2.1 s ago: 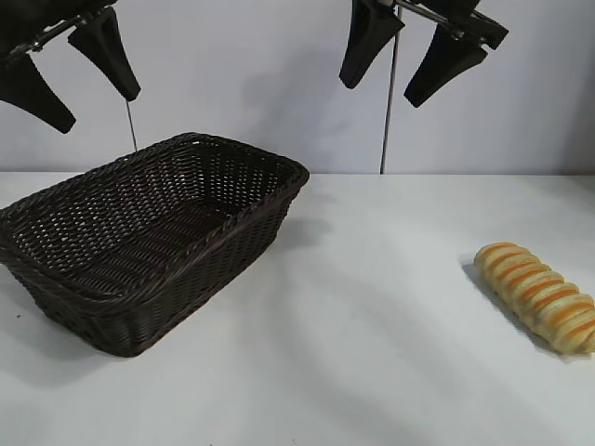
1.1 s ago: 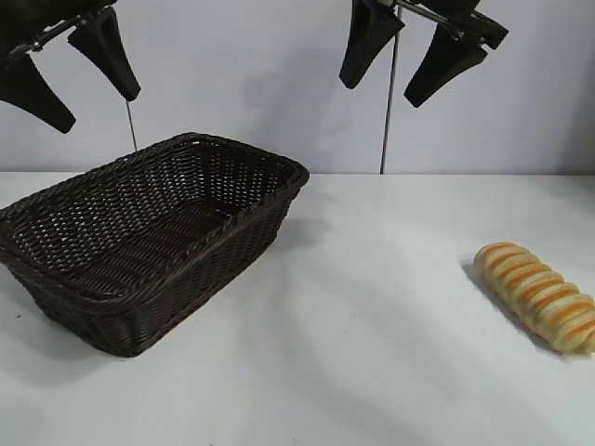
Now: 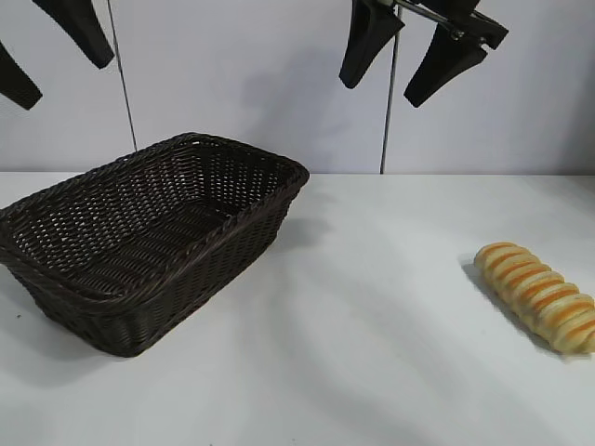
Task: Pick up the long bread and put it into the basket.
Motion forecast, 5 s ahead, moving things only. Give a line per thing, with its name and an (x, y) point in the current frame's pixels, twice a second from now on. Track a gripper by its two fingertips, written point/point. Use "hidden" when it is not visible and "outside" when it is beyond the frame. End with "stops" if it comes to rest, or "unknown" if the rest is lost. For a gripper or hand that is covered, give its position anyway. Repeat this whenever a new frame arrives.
dark wicker basket: (152, 240) (152, 240) (152, 240) (152, 240) (152, 240) (152, 240) (156, 241) (184, 212) (219, 200) (231, 198) (229, 214)
left gripper: (34, 104)/(107, 63) (1, 125)/(39, 85) (0, 177)/(20, 130) (0, 208)/(25, 155) (1, 258)/(47, 198) (17, 304)/(75, 249) (41, 304)/(67, 271) (61, 262)/(70, 241) (81, 226)/(98, 215) (98, 197)/(123, 192) (98, 206)/(136, 200)

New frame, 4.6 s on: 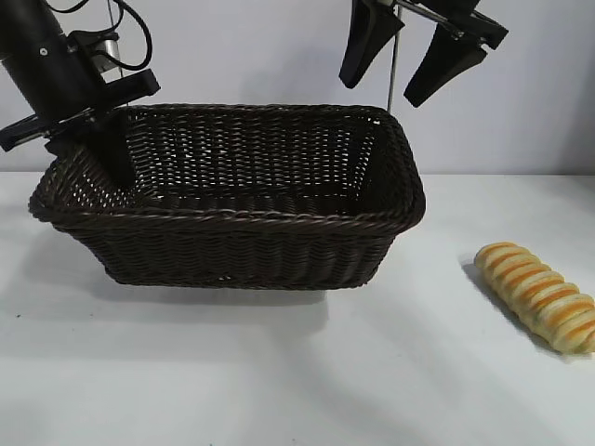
dark wicker basket: (232, 196) (228, 219) (224, 242) (221, 260) stops
left gripper: (102, 190)/(128, 186) (97, 209)/(138, 203) (92, 228)/(148, 220) (88, 234)/(155, 221) (89, 184)/(155, 158) (89, 135)/(154, 94) (99, 141)/(163, 98) (104, 151)/(168, 108) stops
right gripper: (347, 85)/(412, 103) (347, 85)/(412, 103) (347, 85)/(412, 103) (347, 85)/(412, 103) (347, 85)/(412, 103) (347, 85)/(412, 103) (347, 85)/(412, 103) (375, 97)/(442, 104) (422, 107)/(489, 103) (461, 108)/(528, 99) (483, 163)/(551, 150)

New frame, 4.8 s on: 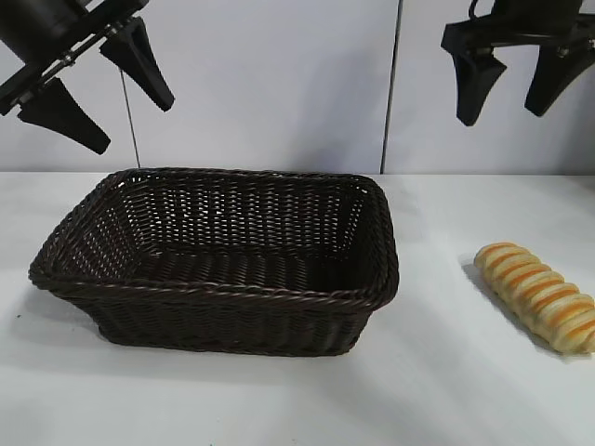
long striped bread: (538, 296) (538, 296) (545, 294) (545, 294) (519, 241) (497, 148) (405, 133) (290, 165) (255, 228) (210, 260) (198, 265)
right gripper: (467, 125)/(535, 114) (507, 222)/(573, 205) (501, 277)/(566, 260) (514, 296)/(555, 282) (500, 237)/(525, 226) (477, 142)/(505, 132) (386, 128)/(414, 117) (271, 162)/(298, 149) (244, 198)/(287, 185) (276, 111)/(337, 109) (314, 61)/(373, 71)

